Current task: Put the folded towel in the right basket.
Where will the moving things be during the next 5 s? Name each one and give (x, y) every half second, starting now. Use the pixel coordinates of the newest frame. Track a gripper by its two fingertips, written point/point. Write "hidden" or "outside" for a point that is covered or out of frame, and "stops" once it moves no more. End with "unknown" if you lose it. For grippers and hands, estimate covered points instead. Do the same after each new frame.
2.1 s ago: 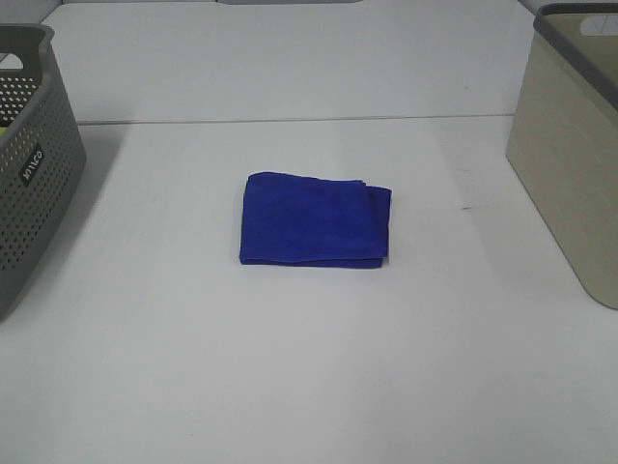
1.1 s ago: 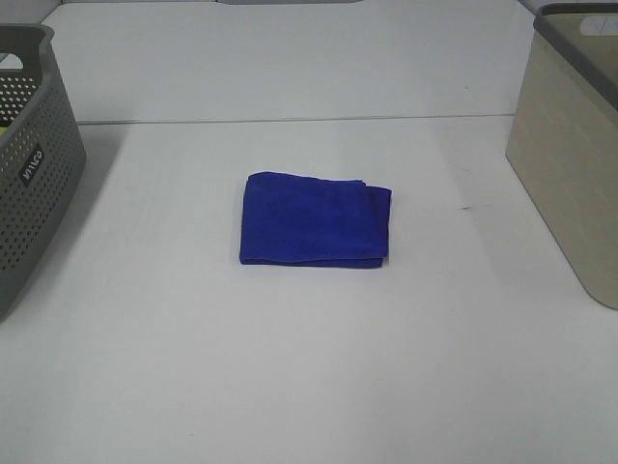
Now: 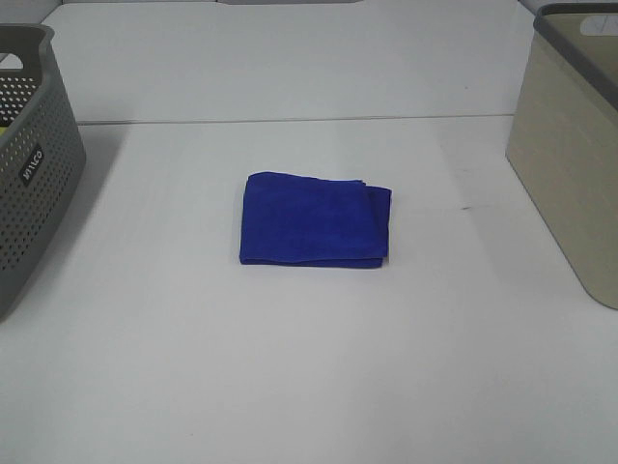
folded blue towel: (315, 220) (315, 220) (315, 220) (315, 220) (315, 220) (315, 220) (315, 220) (315, 220) (306, 220) (283, 219) (266, 219)
black robot gripper: outside outside outside outside outside outside (384, 147)/(460, 180) (370, 190)/(438, 219) (351, 202)/(409, 226) (312, 213)/(351, 227) (288, 224)/(308, 228)

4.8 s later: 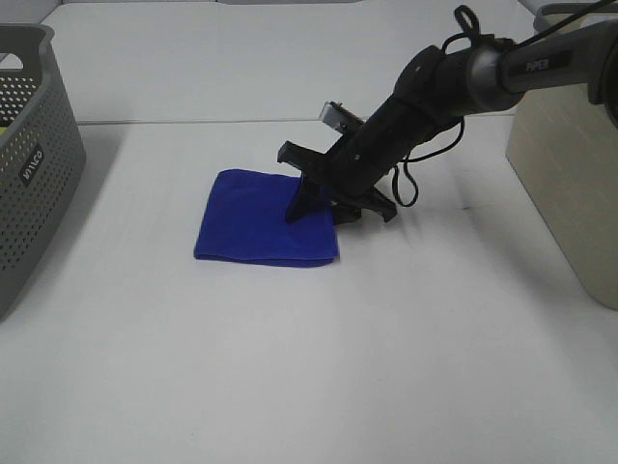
folded blue towel: (269, 218) (268, 212) (373, 103) hidden hidden hidden hidden hidden hidden hidden hidden
black robot gripper: (288, 220)/(317, 227) (293, 220)/(302, 221) (361, 91)/(368, 93) outside outside outside outside outside outside outside outside

